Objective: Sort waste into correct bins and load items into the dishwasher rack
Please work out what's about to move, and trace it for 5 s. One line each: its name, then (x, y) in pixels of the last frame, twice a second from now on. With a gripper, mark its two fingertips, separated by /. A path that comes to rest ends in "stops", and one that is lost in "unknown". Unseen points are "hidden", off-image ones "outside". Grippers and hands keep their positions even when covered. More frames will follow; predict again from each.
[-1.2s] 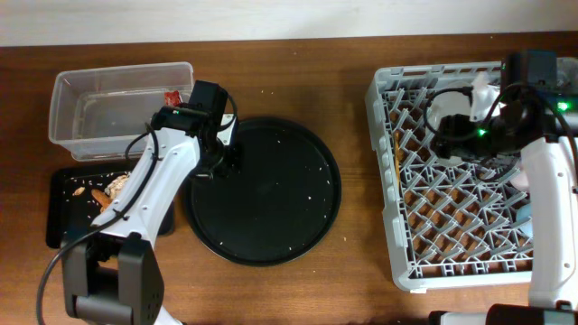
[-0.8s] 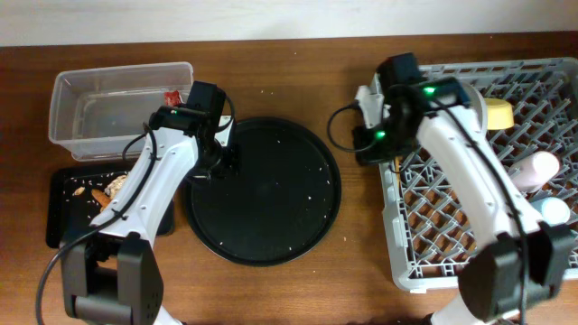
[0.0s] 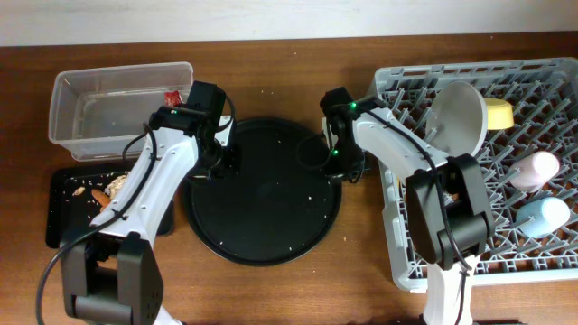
round black tray: (263, 191) (276, 190) (284, 190) stops
robot's left gripper: (229, 174)/(229, 174) (229, 174)/(229, 174) (202, 136)/(240, 137) (135, 188)/(180, 176) (120, 217)/(173, 204) (119, 220)/(172, 206) (120, 221)/(172, 206) (120, 221)/(172, 206) (120, 224)/(173, 210) (139, 202)/(188, 197) (151, 206)/(200, 205)
robot's right gripper: (334, 177)/(334, 177) (347, 173)/(347, 173) (350, 123)/(384, 119) (415, 156)/(463, 163) (432, 189)/(484, 195) (428, 181)/(480, 187) (423, 188)/(472, 187) (412, 196)/(458, 197) stops

